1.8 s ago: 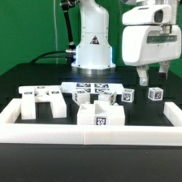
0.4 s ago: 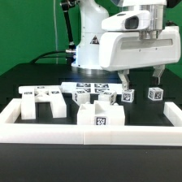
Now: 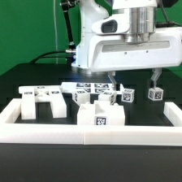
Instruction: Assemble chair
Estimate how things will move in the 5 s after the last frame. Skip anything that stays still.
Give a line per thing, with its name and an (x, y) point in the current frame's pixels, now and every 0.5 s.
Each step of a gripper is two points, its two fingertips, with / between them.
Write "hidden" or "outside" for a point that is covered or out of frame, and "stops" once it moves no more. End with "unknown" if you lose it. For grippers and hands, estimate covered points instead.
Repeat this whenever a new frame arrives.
white chair seat: (101, 114) (101, 114) (101, 114) (101, 114) (100, 114) (98, 114) (98, 114) (123, 117) (136, 120) (143, 122) (143, 122)
gripper: (120, 90)/(148, 88) (115, 92)/(145, 91) (97, 101)/(128, 100) (103, 109)/(132, 109) (109, 114)/(129, 114) (118, 114)/(120, 114) (118, 114)/(120, 114) (135, 115)/(137, 115) (156, 119)/(157, 119) (162, 119)/(164, 119) (149, 110)/(176, 108)

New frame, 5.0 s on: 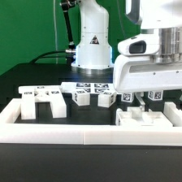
gripper: (149, 110)/(176, 108) (136, 96)/(165, 95) (122, 92)/(150, 91) (103, 88)/(130, 88) (92, 88)/(118, 89) (84, 88)/(109, 90) (87, 89)/(112, 91) (89, 87)/(114, 89) (90, 89)/(114, 92) (93, 93)/(118, 96) (95, 97)/(119, 99)

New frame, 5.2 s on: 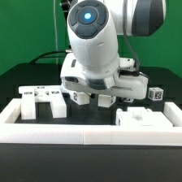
white chair leg: (107, 98) (107, 98) (106, 98) (109, 83) (114, 77) (120, 75) (126, 76) (131, 81) (149, 86) (156, 90) (156, 91)
gripper: (95, 97)/(119, 100) (99, 98)/(114, 100) (101, 98)/(112, 99) (103, 84)/(115, 84) (104, 83)/(116, 84) (113, 71)/(126, 71) (115, 73)/(129, 73) (120, 73)/(134, 73) (140, 81)/(155, 80) (146, 83)/(160, 83) (149, 83)/(163, 83)

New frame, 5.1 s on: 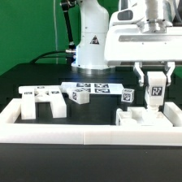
white chair seat: (143, 122) (143, 122) (143, 122) (146, 122) (150, 122) stops
white chair leg: (156, 91) (159, 94) (162, 96) (166, 99) (170, 99) (172, 98) (172, 100) (172, 101) (171, 103) (171, 104) (171, 104)
gripper: (148, 84)/(162, 84) (150, 87)/(164, 87) (154, 90)/(169, 90) (157, 92)/(172, 92) (162, 92)/(177, 92) (164, 91)/(179, 91) (164, 92)/(178, 92) (164, 97)/(178, 97) (161, 98)/(179, 98) (153, 98)/outside (146, 86)/(178, 86)

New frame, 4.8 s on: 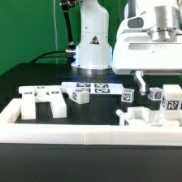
white chair seat: (150, 122) (150, 122) (150, 122) (150, 122) (150, 122) (146, 121) (149, 121) (155, 121) (159, 122) stops
white chair leg: (171, 104) (170, 104) (170, 104) (170, 104) (170, 104) (167, 104) (168, 104) (171, 104) (174, 105) (177, 106) (176, 106)
gripper: (149, 93)/(180, 93) (146, 85)/(179, 84) (152, 89)/outside (150, 93)/outside (153, 95)/(180, 93) (159, 95)/(174, 94) (160, 94)/(175, 94) (167, 93)/(180, 95) (170, 93)/(179, 96) (176, 94)/(179, 97) (174, 93)/outside

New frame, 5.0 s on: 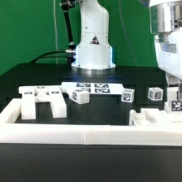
gripper: (174, 93)/outside (165, 95)/outside (160, 97)/outside (160, 98)/outside (168, 98)/outside (169, 97)/outside (172, 97)/(180, 99) (175, 97)/(178, 100) (179, 97)/(177, 100) (177, 96)/outside (168, 97)/outside

